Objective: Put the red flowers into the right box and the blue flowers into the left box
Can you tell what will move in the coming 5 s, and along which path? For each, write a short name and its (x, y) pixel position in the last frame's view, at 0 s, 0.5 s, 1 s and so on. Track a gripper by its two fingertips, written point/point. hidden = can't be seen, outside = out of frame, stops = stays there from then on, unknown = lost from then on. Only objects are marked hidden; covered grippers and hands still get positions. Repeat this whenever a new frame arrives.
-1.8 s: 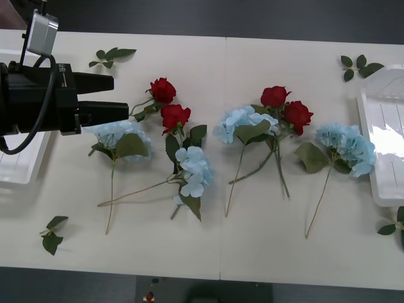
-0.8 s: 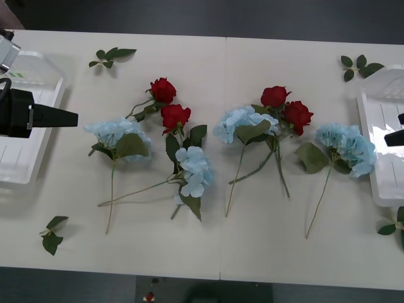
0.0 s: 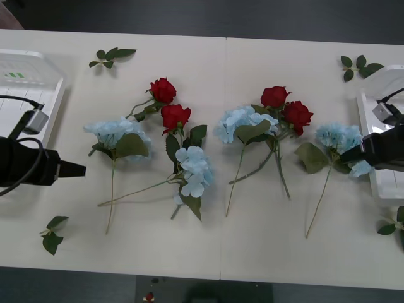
blue hydrangea: (118, 153) (118, 153) (118, 153) (120, 153) (122, 153) (105, 129) (47, 82) (1, 67) (6, 109) stops
blue hydrangea: (337, 160) (337, 160) (337, 160) (337, 160) (338, 161) (337, 154) (339, 127) (348, 87) (339, 48) (310, 26) (270, 34)
left gripper: (86, 171)/(80, 170) (110, 175)/(95, 173) (129, 180)/(104, 177) (131, 180)/(106, 177) (124, 179)/(109, 176) (96, 154)/(93, 153) (67, 119)/(64, 118) outside outside outside outside
right gripper: (340, 158)/(351, 158) (321, 170)/(338, 170) (306, 179)/(332, 177) (307, 179)/(333, 177) (318, 178)/(332, 177) (328, 169)/(332, 169) (335, 150)/(339, 150) (338, 128)/(341, 128) (324, 92)/(327, 93) (299, 43)/(302, 44) (266, 18)/(270, 20)

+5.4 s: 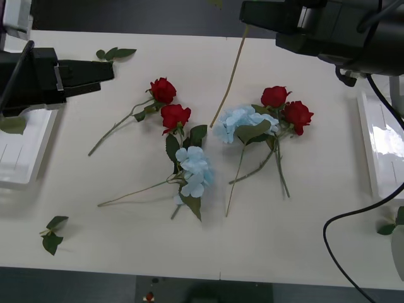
blue hydrangea: (238, 51) (238, 51) (237, 51) (237, 51) (229, 51) (173, 41) hidden hidden hidden (1, 101) (2, 109)
left gripper: (114, 71)/(100, 83) (184, 76)/(166, 84) (254, 81)/(232, 85) (253, 91)/(242, 92) (244, 90)/(241, 90) (189, 73)/(186, 74) (66, 68)/(64, 68) outside outside outside outside
right gripper: (240, 12)/(244, 13) (239, 11)/(243, 12) (238, 10)/(242, 11) (238, 10)/(242, 11) (241, 7)/(238, 11) (243, 5)/(234, 11) (266, 20)/(264, 28) (294, 53)/(307, 66) (302, 98)/(335, 110) (301, 124)/(330, 127) (284, 136)/(307, 137)

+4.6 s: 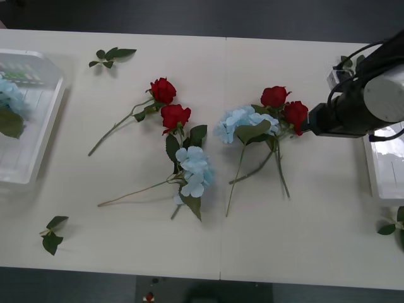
blue hydrangea: (1, 101) (3, 111) stops
red rose: (145, 107) (145, 107) (145, 107) (145, 107) (145, 107) (145, 107) (145, 107) (145, 107) (145, 107) (145, 100) (141, 82)
red rose: (274, 124) (274, 124) (274, 124) (276, 124) (279, 123) (284, 110) (292, 99) (299, 105) (292, 119) stops
red rose: (283, 132) (283, 132) (283, 132) (284, 133) (291, 136) (298, 123) (306, 112) (311, 112) (307, 116) stops
left gripper: outside outside (8, 81)/(1, 82) (73, 78)/(56, 80) (122, 97)/(101, 97) (131, 115)/(110, 110) (137, 129)/(117, 120) (138, 131)/(118, 121) (134, 129)/(120, 122) (128, 121)/(124, 119) (128, 111)/(125, 109)
right gripper: (300, 128)/(328, 129) (280, 138)/(302, 139) (266, 136)/(292, 139) (278, 138)/(286, 139) (282, 138)/(287, 139) (289, 124)/(294, 125) (297, 112)/(304, 113) (297, 109)/(320, 112) (293, 114)/(324, 117) (293, 118)/(317, 123) (282, 115)/(303, 123)

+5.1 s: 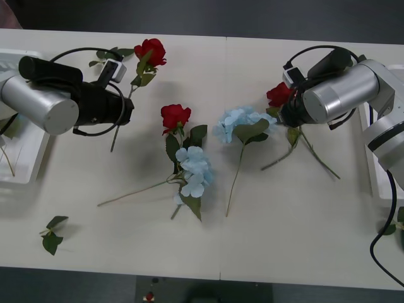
red rose: (141, 78) (164, 43) (219, 39) (251, 40) stops
red rose: (292, 119) (292, 119) (285, 124) (280, 129) (324, 98) hidden hidden hidden hidden (401, 148) (401, 148)
left gripper: (128, 109)/(125, 107) (166, 65)/(161, 64) (219, 33)/(214, 33) (248, 23)/(244, 23) stops
right gripper: (280, 115)/(300, 122) (274, 125)/(294, 129) (276, 127)/(285, 129) (279, 126)/(283, 127) (325, 96)/(329, 96) outside outside outside outside (376, 92)/(384, 94) (364, 58)/(362, 76)

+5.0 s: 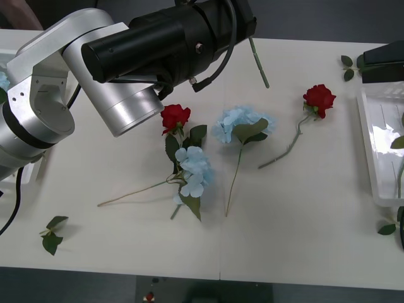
red rose: (251, 38) (251, 38) (251, 38) (251, 38) (251, 38) (251, 38) (276, 32) (346, 22) hidden hidden hidden
left gripper: (248, 20)/(244, 20) (248, 20)/(244, 20) (248, 20)/(244, 20) (248, 20)/(244, 20) (256, 13)/(239, 22) (269, 5)/(232, 26) (272, 3)/(226, 29) (251, 6)/(209, 33) (197, 17)/(163, 43) (144, 100)/(120, 104) (143, 169)/(119, 166)
right gripper: (364, 58)/(362, 76) (326, 19)/(314, 52) (269, 37)/(264, 65) (255, 52)/(255, 62) (250, 58)/(251, 61) (250, 57)/(251, 60) (274, 51)/(275, 54) (343, 44)/(343, 47) outside outside outside

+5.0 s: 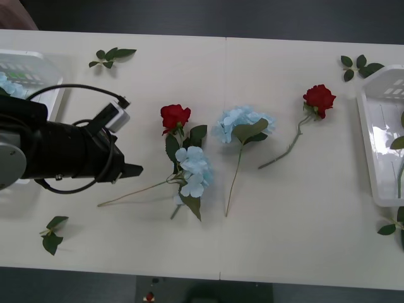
blue hydrangea: (177, 181) (177, 181) (176, 180) (171, 173) (172, 157) (167, 100) (92, 44) hidden hidden hidden (5, 145)
red rose: (307, 116) (307, 116) (307, 116) (307, 116) (307, 116) (307, 116) (307, 116) (308, 115) (312, 113) (315, 111) (318, 110)
left gripper: (143, 169)/(119, 166) (162, 204)/(136, 192) (176, 196)/(153, 183) (160, 184)/(153, 180) (159, 170)/(155, 168) (162, 122)/(158, 121) (90, 64)/(86, 64) outside outside outside outside
right gripper: outside outside outside (321, 105)/(360, 127) (301, 114)/(337, 133) (286, 116)/(321, 133) (284, 120)/(313, 133) (293, 121)/(309, 129) (300, 120)/(311, 126) (306, 120)/(313, 123) (311, 119)/(314, 121)

